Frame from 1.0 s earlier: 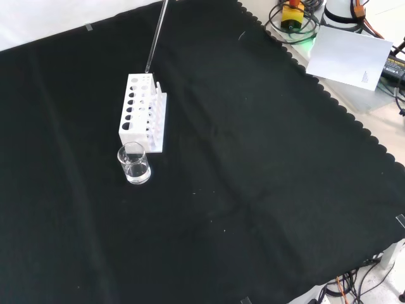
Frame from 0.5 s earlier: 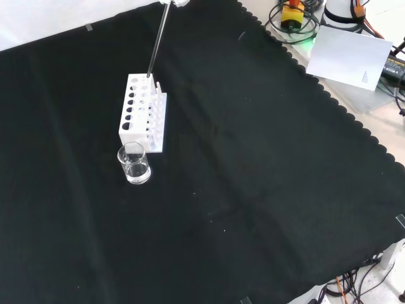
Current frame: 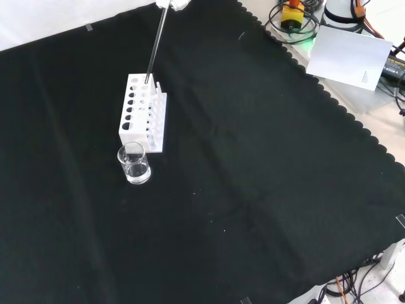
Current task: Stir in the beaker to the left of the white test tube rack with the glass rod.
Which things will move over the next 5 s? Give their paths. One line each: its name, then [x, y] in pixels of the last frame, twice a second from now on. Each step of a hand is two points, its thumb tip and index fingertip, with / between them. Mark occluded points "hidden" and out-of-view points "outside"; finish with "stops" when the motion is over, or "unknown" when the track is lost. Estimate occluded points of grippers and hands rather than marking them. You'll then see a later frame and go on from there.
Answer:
glass rod: [158, 35] [151, 54] [143, 72] [135, 90] [128, 106] [129, 106] [130, 105] [129, 109] [131, 115] [133, 120] [138, 124]
five-fingered robot hand: [173, 4]/[163, 3] [168, 18]/[156, 18] [158, 36]/[147, 37] [148, 53]/[137, 56] [139, 68]/[129, 72] [138, 72]/[127, 76] [138, 73]/[127, 77] [136, 78]/[126, 83] [136, 85]/[126, 90] [137, 92]/[127, 97] [142, 98]/[132, 103]

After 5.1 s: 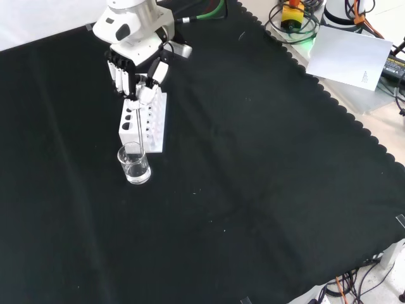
glass rod: [139, 124] [133, 137] [122, 132] [130, 124] [136, 134] [135, 136] [131, 128] [135, 123] [137, 134] [130, 135] [129, 128]
five-fingered robot hand: [143, 99]/[134, 105] [136, 110]/[126, 116] [124, 108]/[115, 114] [132, 98]/[122, 104] [140, 109]/[130, 115] [140, 111]/[129, 117] [134, 101]/[124, 107] [139, 97]/[128, 103] [140, 108]/[130, 113] [132, 108]/[122, 114] [132, 101]/[122, 107]

